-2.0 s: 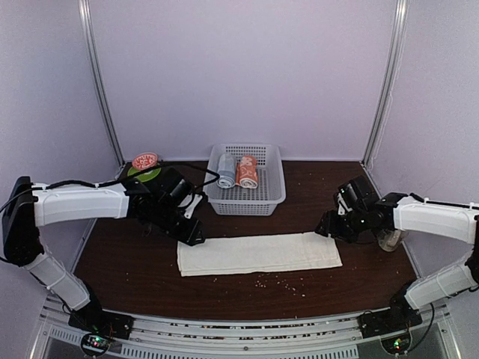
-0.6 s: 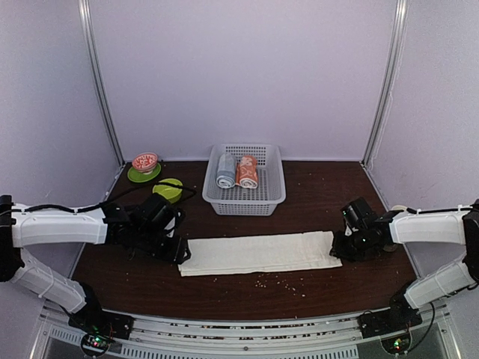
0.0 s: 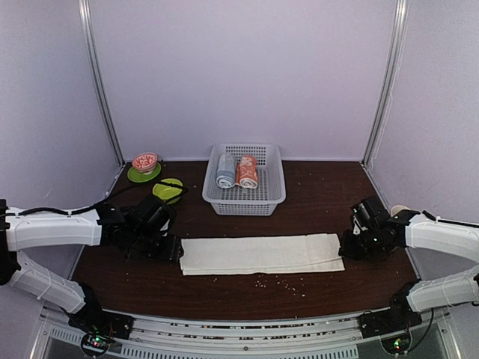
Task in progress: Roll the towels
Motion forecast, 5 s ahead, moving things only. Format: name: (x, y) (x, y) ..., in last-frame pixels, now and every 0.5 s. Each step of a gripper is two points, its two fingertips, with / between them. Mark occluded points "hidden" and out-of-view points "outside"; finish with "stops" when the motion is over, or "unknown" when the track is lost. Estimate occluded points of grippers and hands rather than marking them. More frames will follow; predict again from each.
white towel: (261, 254) (263, 257) (263, 257) (263, 257) (264, 258) (266, 261) (267, 263) (267, 264) (267, 264) (264, 260) (259, 256)
robot's left gripper: (167, 251)/(182, 253) (167, 264)/(181, 263) (179, 265)/(188, 264) (183, 260)/(183, 260) (181, 258)/(181, 258) (184, 267)/(184, 267) (184, 266)/(185, 266) (179, 266)/(189, 266) (202, 226)/(211, 226) (205, 260)/(206, 260) (191, 266)/(191, 266)
robot's right gripper: (340, 252)/(340, 253) (341, 260)/(341, 260) (341, 260)/(341, 260) (341, 258)/(342, 258) (347, 257)/(347, 257) (348, 268)/(348, 268) (349, 274)/(349, 274) (341, 278)/(354, 282) (336, 256)/(346, 260) (327, 251)/(337, 254) (313, 229)/(327, 234)

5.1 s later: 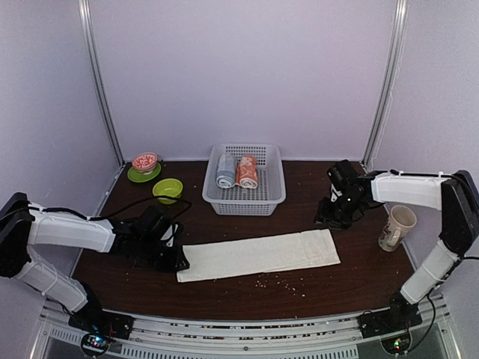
white towel: (257, 256) (257, 256) (257, 256) (257, 256) (257, 256) (258, 256) (261, 258) (262, 263) (262, 266) (260, 269) (260, 269)
robot's left gripper: (184, 266)/(189, 266) (208, 222)/(216, 222) (212, 232)/(220, 233) (213, 233)/(221, 233) (211, 237)/(219, 237) (210, 240)/(218, 241) (210, 240)/(218, 240) (211, 249)/(218, 249) (214, 251)/(215, 251) stops
robot's right gripper: (315, 221)/(330, 226) (330, 242)/(340, 247) (328, 245)/(335, 249) (331, 245)/(338, 248) (334, 249)/(335, 250) (337, 244)/(337, 244) (342, 253)/(342, 253) (340, 271)/(340, 271) (339, 279)/(339, 279) (333, 293)/(334, 293) (324, 284)/(339, 285)

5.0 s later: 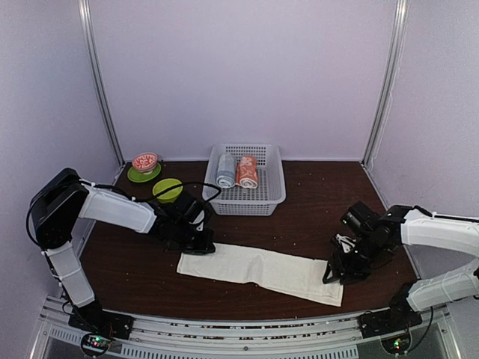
white towel: (260, 269) (253, 269) (248, 266) (248, 262) (249, 258) (249, 256) stops
robot's left gripper: (213, 250)/(213, 250) (204, 251)/(204, 251) (197, 253)/(197, 253) (197, 251)/(202, 250) (179, 242)/(196, 239) (164, 255)/(178, 252) (172, 257)/(173, 257) (171, 248)/(171, 248) (170, 253)/(171, 253) stops
robot's right gripper: (324, 281)/(340, 283) (322, 269)/(336, 274) (318, 249)/(325, 251) (321, 224)/(335, 228) (324, 246)/(335, 249) (321, 244)/(332, 248) (320, 243)/(331, 246) (322, 248)/(330, 251) (324, 251)/(328, 253) (325, 252)/(325, 253) (325, 252)/(330, 254)

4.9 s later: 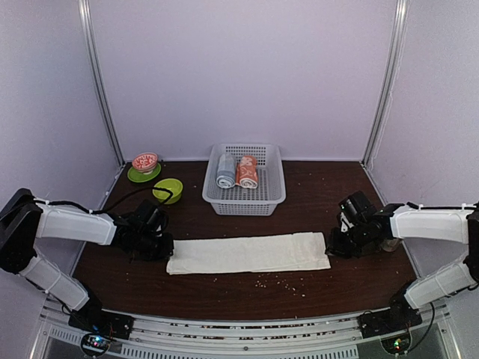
robot's right gripper: (325, 252)/(329, 253) (323, 256)/(328, 258) (323, 254)/(328, 256) (319, 258)/(328, 263) (317, 254)/(324, 259) (317, 250)/(323, 255) (315, 246)/(321, 252) (319, 246)/(319, 246) (325, 238)/(325, 238) (330, 252)/(330, 252) (327, 265)/(327, 266)

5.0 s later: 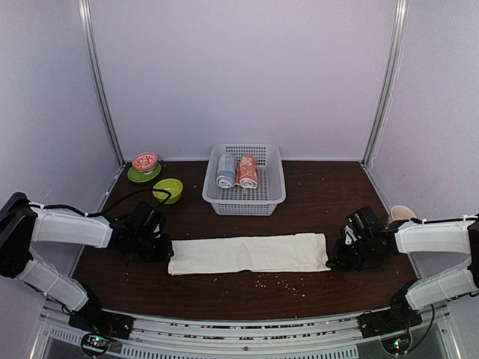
white towel: (249, 254) (258, 259) (262, 261) (265, 260) (269, 256) (274, 252) (258, 256) (247, 261) (242, 262) stops
robot's left gripper: (169, 254)/(173, 253) (196, 235)/(203, 234) (204, 258)/(207, 258) (201, 260)/(203, 260) (195, 264)/(198, 263) (196, 243)/(206, 242) (182, 250)/(193, 250) (172, 256)/(183, 255) (170, 258)/(181, 257) (168, 262)/(179, 261) (188, 243)/(197, 243)
robot's right gripper: (327, 266)/(327, 266) (335, 272)/(335, 272) (340, 257)/(353, 264) (338, 269)/(350, 276) (338, 270)/(339, 270) (343, 216)/(344, 216) (278, 237)/(279, 236) (232, 259)/(233, 259) (224, 251)/(225, 250) (210, 268)/(221, 264) (256, 246)/(270, 244)

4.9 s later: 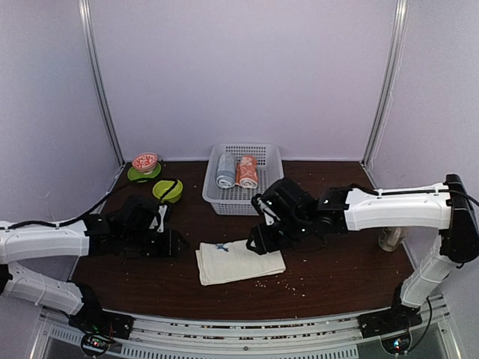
white towel: (239, 262) (239, 262) (239, 261) (242, 261) (242, 261) (248, 261) (256, 262) (258, 262) (256, 263) (252, 263) (251, 262)
robot's left gripper: (180, 247)/(190, 247) (209, 257)/(213, 257) (206, 260)/(209, 260) (196, 244)/(206, 244) (221, 245)/(228, 245) (218, 258)/(222, 259) (230, 259)/(234, 260) (234, 261)/(238, 261) (235, 261)/(239, 261) (244, 249)/(248, 249) (258, 241)/(261, 241)
robot's right gripper: (247, 247)/(261, 244) (254, 249)/(266, 248) (266, 264)/(275, 264) (274, 248)/(289, 250) (280, 258)/(293, 261) (275, 260)/(282, 263) (296, 259)/(297, 259) (287, 256)/(288, 256) (275, 266)/(278, 266) (263, 268)/(274, 267) (261, 267)/(272, 266)

